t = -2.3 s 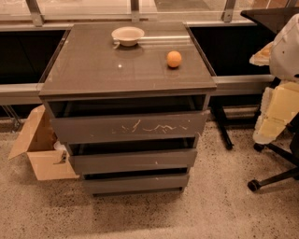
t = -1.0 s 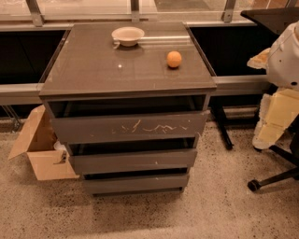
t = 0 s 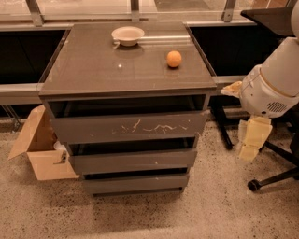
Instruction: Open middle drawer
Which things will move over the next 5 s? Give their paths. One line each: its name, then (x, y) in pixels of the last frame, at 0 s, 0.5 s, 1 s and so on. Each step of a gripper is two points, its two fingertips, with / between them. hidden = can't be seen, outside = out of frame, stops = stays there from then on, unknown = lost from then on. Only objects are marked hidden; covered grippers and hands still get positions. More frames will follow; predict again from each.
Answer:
robot gripper: (222, 91)/(243, 160) (212, 99)/(234, 166) (192, 115)/(216, 177) (188, 126)/(211, 183) (183, 132)/(205, 187) (178, 138)/(200, 190) (170, 146)/(191, 193) (168, 149)/(187, 192) (167, 150)/(184, 192) (167, 149)/(184, 191) (166, 147)/(181, 188)

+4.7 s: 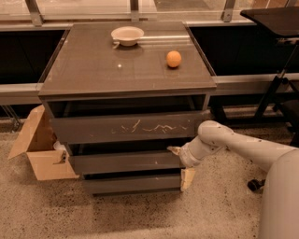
gray middle drawer: (133, 158) (133, 158) (133, 158) (133, 159) (133, 162) (133, 164) stops
robot gripper: (168, 148)/(184, 190) (166, 146)/(180, 188) (164, 146)/(178, 186) (164, 149)/(170, 173) (164, 154)/(167, 165) (164, 157)/(166, 166) (164, 159)/(167, 169) (164, 155)/(173, 180) (164, 147)/(178, 187) (161, 153)/(177, 191) (161, 158)/(174, 194)

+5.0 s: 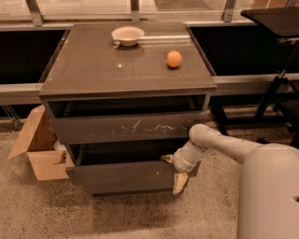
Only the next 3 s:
gray middle drawer: (133, 165) (133, 170) (133, 174) stops
robot gripper: (161, 158)/(174, 194) (160, 168)/(166, 186) (161, 177)/(164, 186) (161, 181)/(164, 190) (161, 181)/(164, 190) (159, 177)/(166, 193) (156, 167)/(173, 202)

